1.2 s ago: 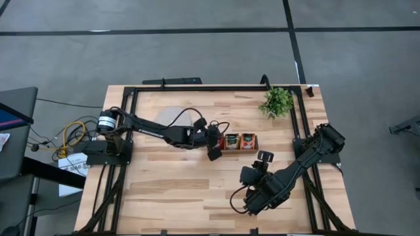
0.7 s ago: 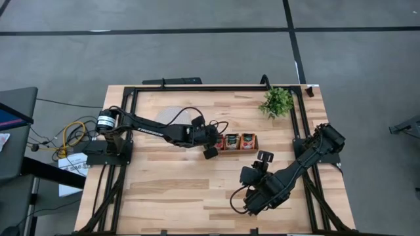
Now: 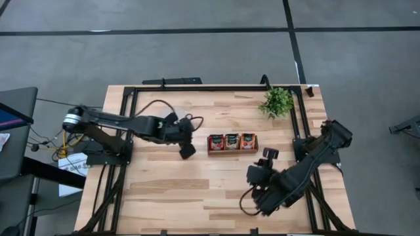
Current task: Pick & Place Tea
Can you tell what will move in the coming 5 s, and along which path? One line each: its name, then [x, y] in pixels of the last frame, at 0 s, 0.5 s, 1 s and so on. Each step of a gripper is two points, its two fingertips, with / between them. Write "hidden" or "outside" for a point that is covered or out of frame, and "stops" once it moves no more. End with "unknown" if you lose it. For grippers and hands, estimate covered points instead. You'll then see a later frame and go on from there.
robot's left gripper: [190, 133]/[193, 138] [171, 126]/[174, 131] [154, 129]/[157, 133] [155, 131]/[156, 136] [162, 144]/[160, 149] [160, 143]/[158, 149] [162, 141]/[160, 147] [164, 137]/[163, 142] [166, 133]/[166, 138] [167, 134]/[167, 139] [168, 138]/[168, 142]
robot's right gripper: [252, 170]/[254, 164] [261, 145]/[263, 139] [270, 138]/[272, 135] [273, 131]/[275, 128] [266, 138]/[267, 135] [271, 131]/[271, 127] [268, 140]/[267, 136] stops

